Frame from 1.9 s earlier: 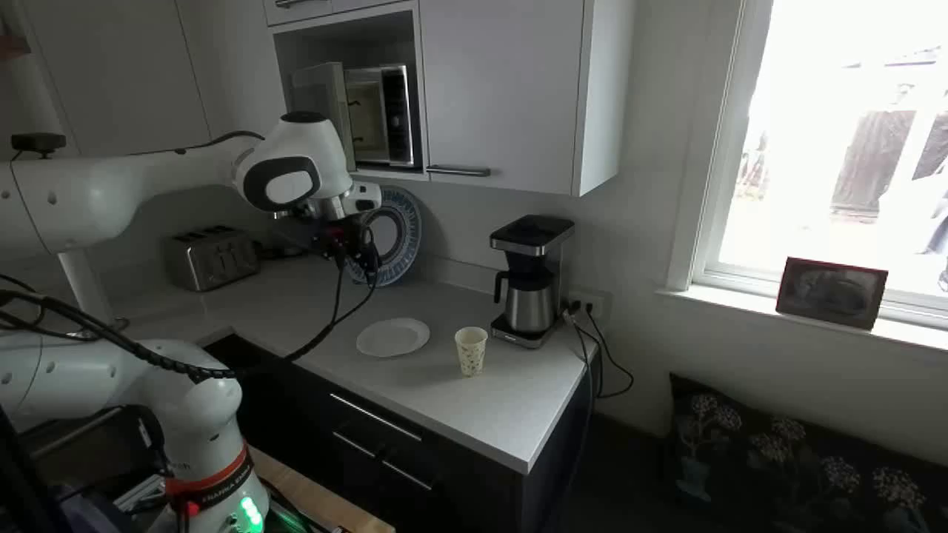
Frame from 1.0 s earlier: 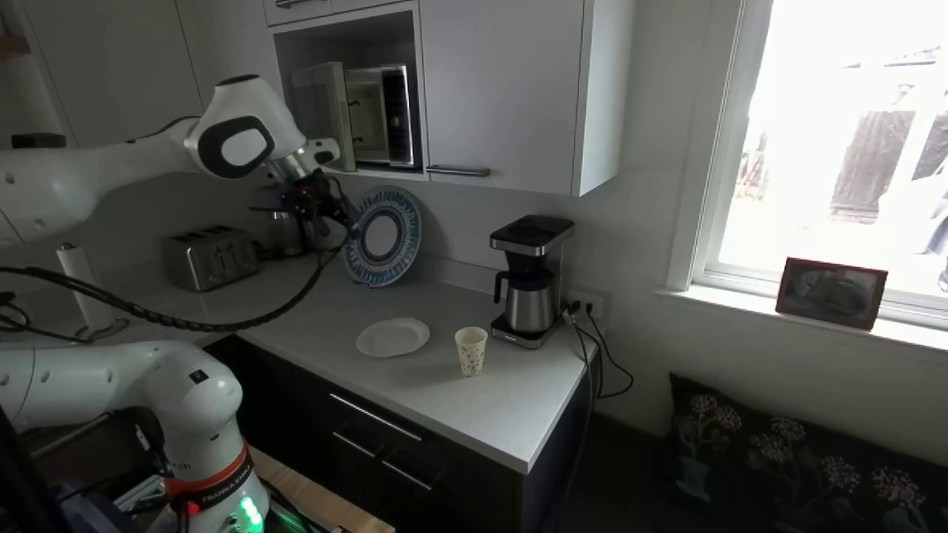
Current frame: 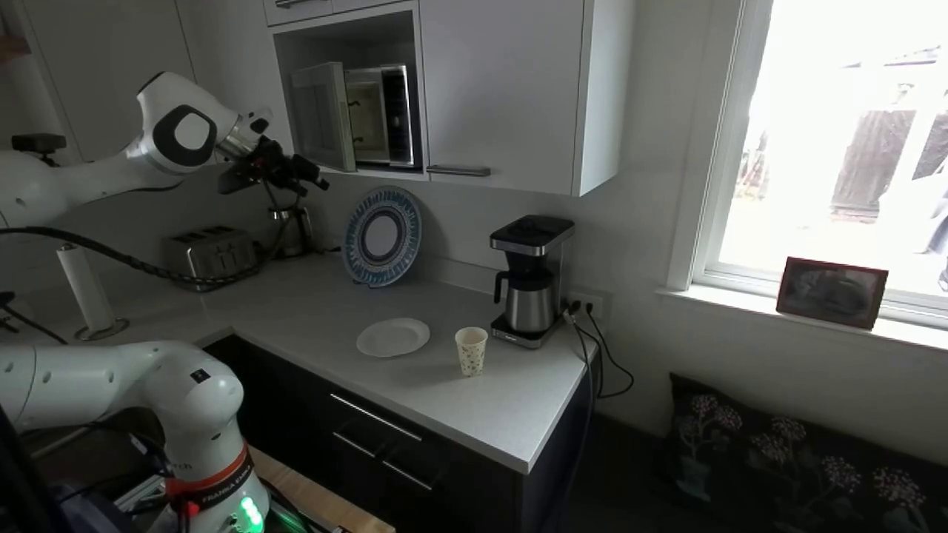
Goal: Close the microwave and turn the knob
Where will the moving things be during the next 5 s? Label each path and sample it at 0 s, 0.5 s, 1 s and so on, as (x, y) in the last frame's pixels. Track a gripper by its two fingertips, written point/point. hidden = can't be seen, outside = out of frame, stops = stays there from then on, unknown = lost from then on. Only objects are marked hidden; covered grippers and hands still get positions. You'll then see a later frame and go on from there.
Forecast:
silver microwave door: (321, 116) (321, 116) (321, 116) (326, 116) (334, 116) (341, 114) stops
gripper: (329, 188)/(309, 195) (327, 161)/(306, 167) (336, 144)/(322, 146) (343, 136)/(342, 136) (358, 129)/(357, 130) (371, 126)/(370, 126) (374, 125)/(374, 125) (377, 115)/(371, 116) (375, 115)/(363, 117) (377, 117)/(363, 121) (391, 120)/(374, 124)

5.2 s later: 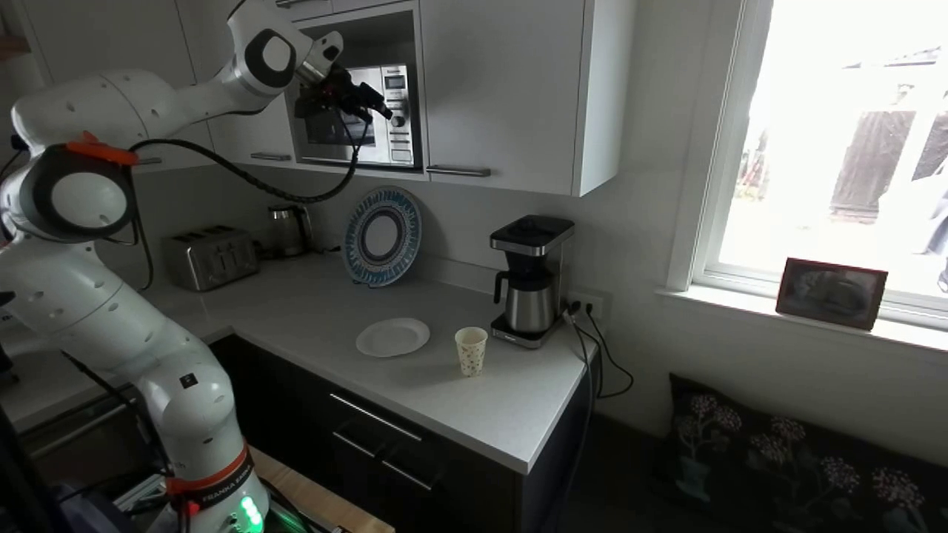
gripper: (391, 116)/(373, 121) (397, 114)/(376, 120) (403, 114)/(382, 122) (406, 116)/(390, 123) (401, 120)/(394, 124) (401, 121)/(394, 123) (401, 122)/(394, 122) (400, 123)/(394, 120) (399, 123)/(395, 119) (408, 121)/(398, 110) (404, 108)/(387, 100)

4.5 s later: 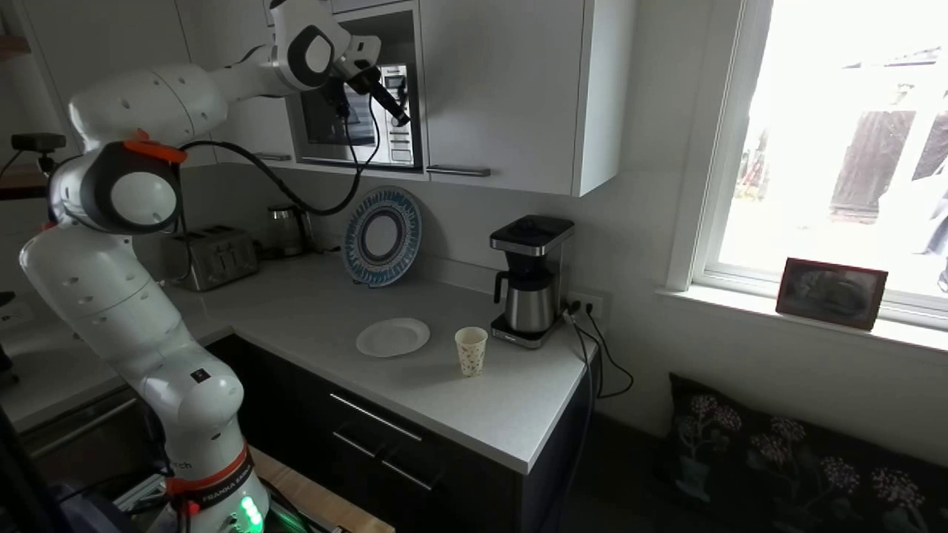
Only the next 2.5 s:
gripper: (408, 121)/(397, 109) (403, 107)/(386, 99) (387, 92)/(367, 94) (370, 92)/(350, 100) (354, 86)/(334, 96) (347, 84)/(327, 94)

